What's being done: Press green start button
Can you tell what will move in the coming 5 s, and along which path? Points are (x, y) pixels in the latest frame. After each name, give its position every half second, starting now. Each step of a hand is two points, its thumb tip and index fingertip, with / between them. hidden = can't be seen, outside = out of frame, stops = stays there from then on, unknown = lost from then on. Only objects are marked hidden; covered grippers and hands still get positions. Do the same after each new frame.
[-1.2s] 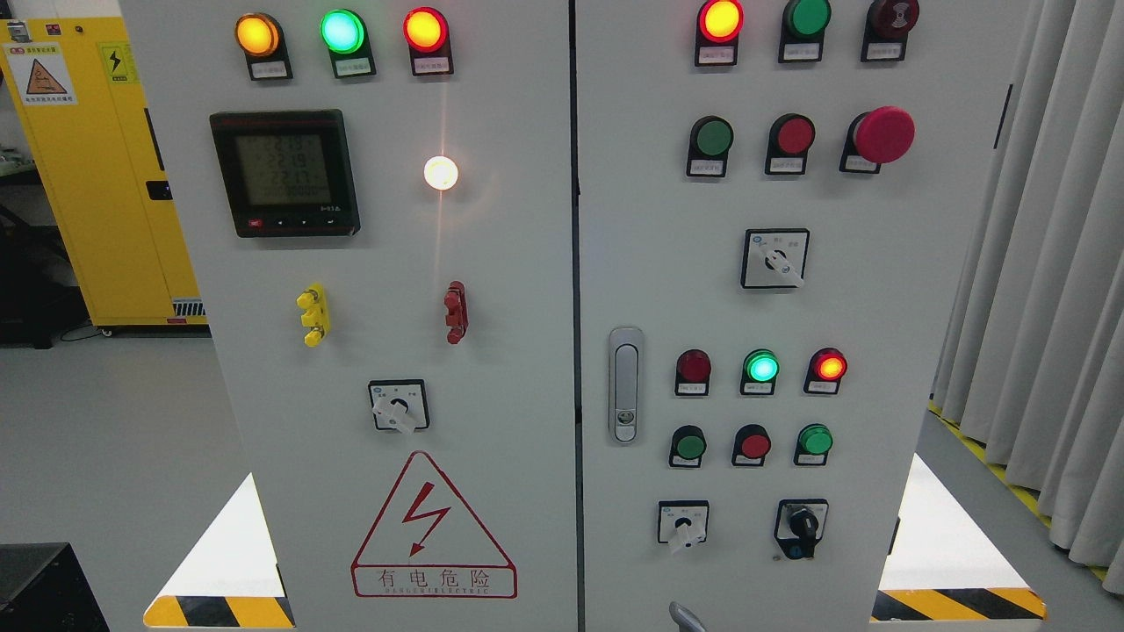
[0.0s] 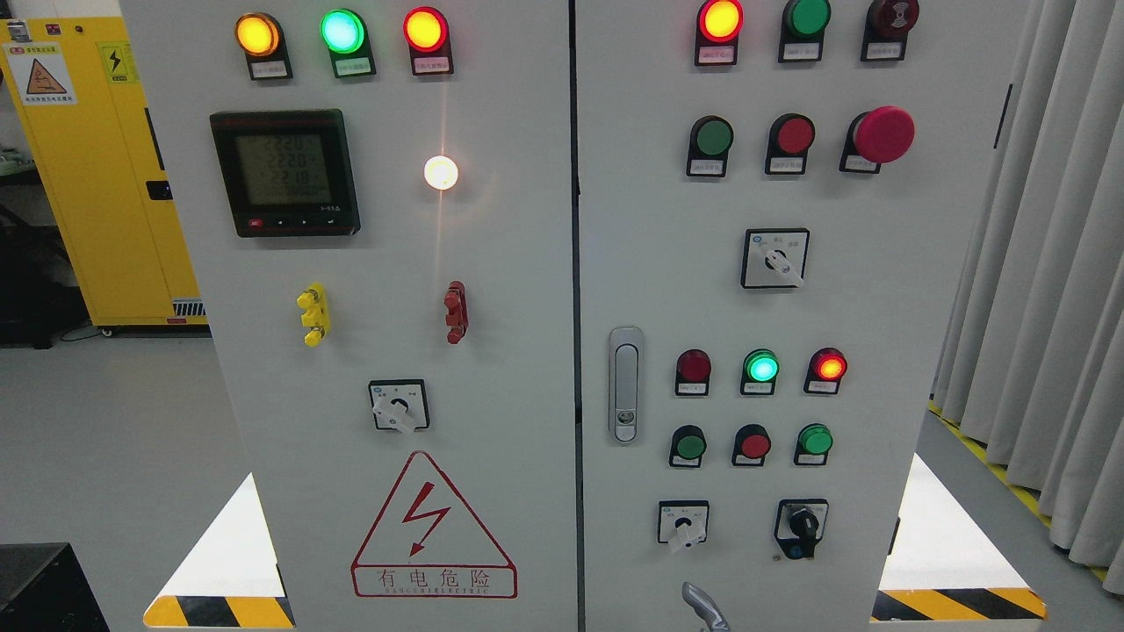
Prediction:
robot hand: (692, 630)/(687, 588) (696, 605)/(691, 544) (700, 578)/(696, 500) (702, 555)/(697, 470) (701, 539)/(693, 460) (706, 531)/(700, 453) (702, 530)/(701, 453) (698, 529)/(696, 452) (694, 527)/(690, 450) (695, 530)/(690, 453) (692, 544)/(689, 463)

